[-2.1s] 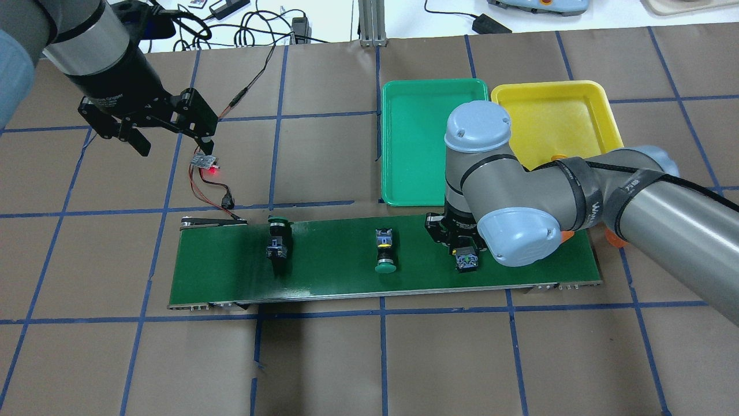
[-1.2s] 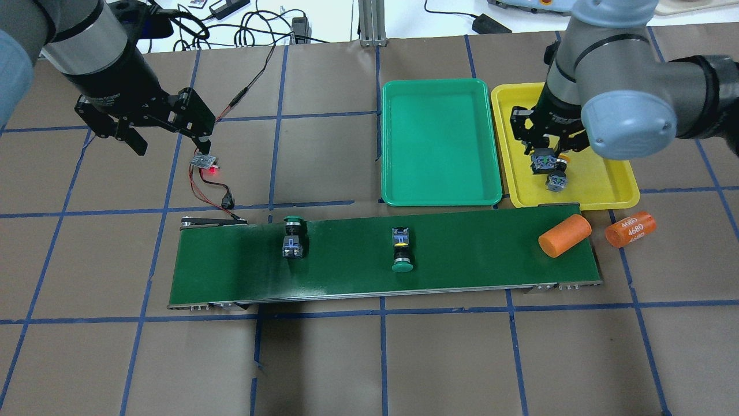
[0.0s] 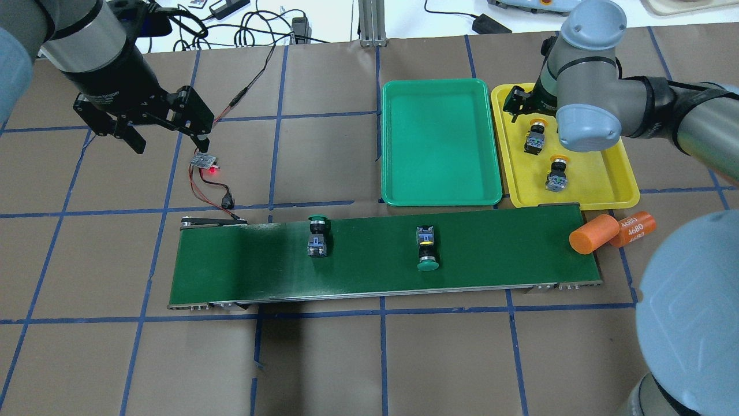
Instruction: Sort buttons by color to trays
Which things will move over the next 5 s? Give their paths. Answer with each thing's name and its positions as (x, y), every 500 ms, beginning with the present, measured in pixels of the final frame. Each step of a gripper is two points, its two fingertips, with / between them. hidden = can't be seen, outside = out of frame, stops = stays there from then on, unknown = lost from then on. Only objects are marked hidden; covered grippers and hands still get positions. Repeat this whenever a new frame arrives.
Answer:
green push button: (426, 248) (437, 247) (447, 247) (457, 246) (465, 246) (470, 211) (467, 176) (458, 166) (449, 156) hidden hidden
green push button: (318, 237) (328, 236) (338, 235) (347, 235) (356, 234) (366, 233) (375, 232) (384, 232) (393, 231) (402, 230) (411, 230)
plain orange cylinder: (593, 233) (628, 258) (630, 263) stops
robot's right gripper: (516, 118)/(558, 127) (509, 146)/(557, 155) (463, 184)/(512, 195) (441, 215)/(487, 223) (454, 238)/(481, 243) (466, 214)/(483, 217) (457, 151)/(473, 155) (442, 145)/(457, 149) (437, 146)/(478, 154) (431, 172)/(478, 180) (413, 211)/(460, 216)

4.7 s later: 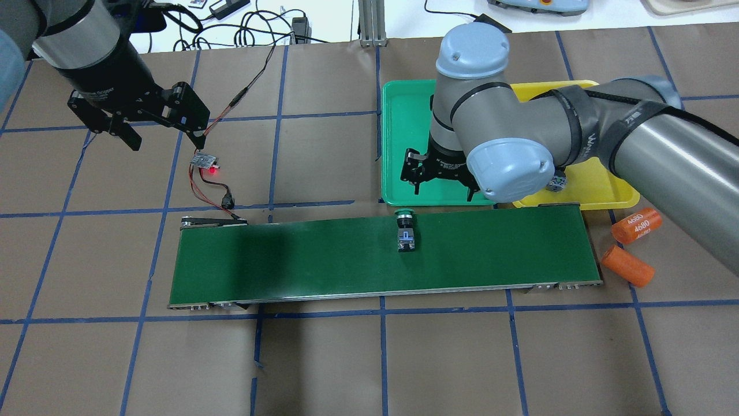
green push button: (405, 230) (414, 230) (422, 229) (430, 229) (436, 188) (456, 151) (471, 134) stops
robot's left gripper: (142, 146)/(200, 144) (142, 147)/(200, 145) (142, 146)/(200, 144) (141, 145)/(200, 143) (135, 144)/(195, 142) (130, 143)/(191, 141) stops
robot's right gripper: (420, 190)/(468, 197) (411, 216)/(457, 221) (407, 226)/(451, 231) (419, 232)/(444, 234) (425, 201)/(441, 203) (457, 139)/(473, 141) (462, 136)/(478, 137) (461, 129)/(505, 132) (498, 154)/(558, 159) (522, 197)/(588, 205) (525, 195)/(591, 203)

